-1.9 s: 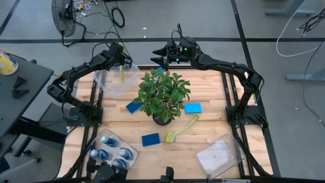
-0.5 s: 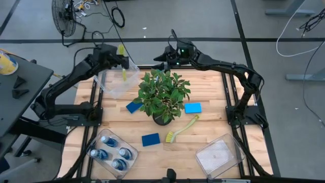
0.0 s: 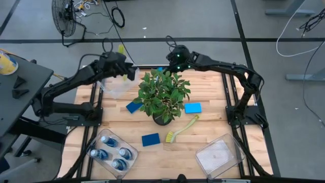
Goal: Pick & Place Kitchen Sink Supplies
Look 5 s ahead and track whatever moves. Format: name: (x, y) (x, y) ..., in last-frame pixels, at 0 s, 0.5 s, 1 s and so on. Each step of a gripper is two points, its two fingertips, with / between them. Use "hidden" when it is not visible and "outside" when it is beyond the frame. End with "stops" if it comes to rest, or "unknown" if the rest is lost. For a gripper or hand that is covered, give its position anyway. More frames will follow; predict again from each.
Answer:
blue dish brush: (155, 81) (155, 81) (155, 81) (155, 81) (155, 81) (155, 81) (156, 81) (156, 81) (158, 82) (158, 78) (153, 65)
robot's left gripper: (133, 64)/(138, 67) (138, 70)/(142, 73) (144, 80)/(149, 83) (148, 86)/(152, 89) (150, 91)/(154, 95) (149, 91)/(154, 95) (150, 92)/(154, 96) (151, 94)/(154, 96) (154, 96)/(155, 97) (150, 88)/(152, 90) (146, 77)/(148, 79)
robot's right gripper: (159, 74)/(164, 71) (159, 75)/(164, 72) (161, 71)/(166, 67) (174, 58)/(177, 53) (177, 55)/(181, 50) (177, 60)/(181, 54) (177, 60)/(181, 55) (177, 60)/(181, 54) (178, 60)/(181, 55) stops

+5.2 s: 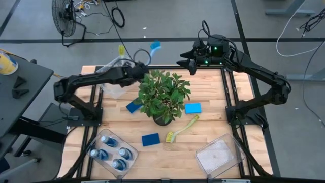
blue dish brush: (150, 58) (131, 53) (123, 53) (122, 56) (124, 62) (123, 65) (123, 67) stops
robot's left gripper: (141, 71)/(143, 73) (121, 63)/(123, 65) (116, 69)/(119, 71) (117, 70)/(120, 72) (118, 72)/(121, 73) (118, 73)/(122, 75) (115, 71)/(122, 75) (122, 76)/(127, 80) (129, 84)/(134, 88) (131, 87)/(135, 92) (132, 88)/(136, 93)
robot's right gripper: (177, 63)/(180, 56) (177, 63)/(180, 56) (177, 63)/(180, 56) (177, 63)/(180, 56) (177, 63)/(180, 56) (177, 63)/(180, 56) (177, 63)/(180, 56) (180, 71)/(183, 63) (187, 80)/(189, 72) (184, 94)/(186, 86) (192, 105)/(193, 97)

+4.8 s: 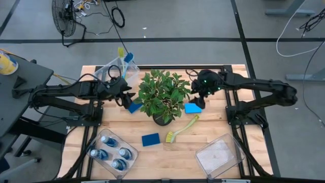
robot's right gripper: (189, 102)/(190, 94) (193, 106)/(194, 97) (192, 109)/(193, 101) (191, 109)/(192, 100) (192, 107)/(192, 99) (190, 108)/(191, 101) (191, 108)/(191, 104) (191, 107)/(191, 105) (190, 108)/(190, 105) (189, 107)/(189, 101) (189, 107)/(189, 102)

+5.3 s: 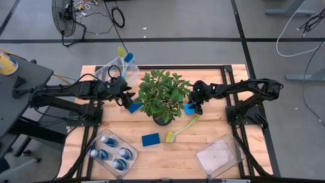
light blue sponge: (192, 108) (190, 107) (190, 107) (197, 108) (206, 121) (214, 140) (216, 157) (214, 159) (215, 157) (216, 157) (213, 156)
robot's right gripper: (189, 108)/(189, 104) (188, 105)/(188, 105) (187, 102)/(187, 102) (194, 103)/(194, 103) (201, 116)/(201, 116) (210, 137)/(210, 137) (210, 154)/(210, 154) (210, 155)/(210, 155) (211, 153)/(211, 153) (213, 154)/(213, 153) (215, 157)/(212, 151)

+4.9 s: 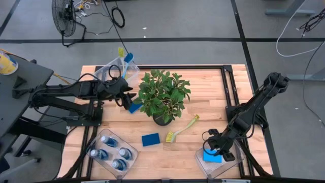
robot's left gripper: (133, 89)/(137, 94) (135, 89)/(138, 95) (136, 93)/(139, 99) (137, 98)/(140, 103) (132, 101)/(136, 106) (133, 103)/(137, 108) (132, 107)/(136, 112) (133, 106)/(136, 111) (134, 107)/(136, 112) (136, 111)/(136, 111) (136, 110)/(136, 110)
robot's right gripper: (215, 156)/(212, 151) (216, 155)/(213, 149) (208, 143)/(206, 137) (198, 125)/(198, 119) (193, 118)/(194, 112) (192, 117)/(192, 112) (191, 115)/(192, 110) (191, 113)/(192, 108) stops

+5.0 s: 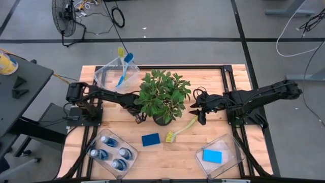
robot's left gripper: (136, 110)/(136, 110) (136, 107)/(137, 107) (135, 104)/(138, 108) (133, 107)/(137, 113) (133, 108)/(136, 113) (134, 110)/(135, 112) (134, 111)/(134, 111) (138, 104)/(138, 104) (140, 96)/(140, 96) (134, 96)/(134, 96) (126, 98)/(126, 98)

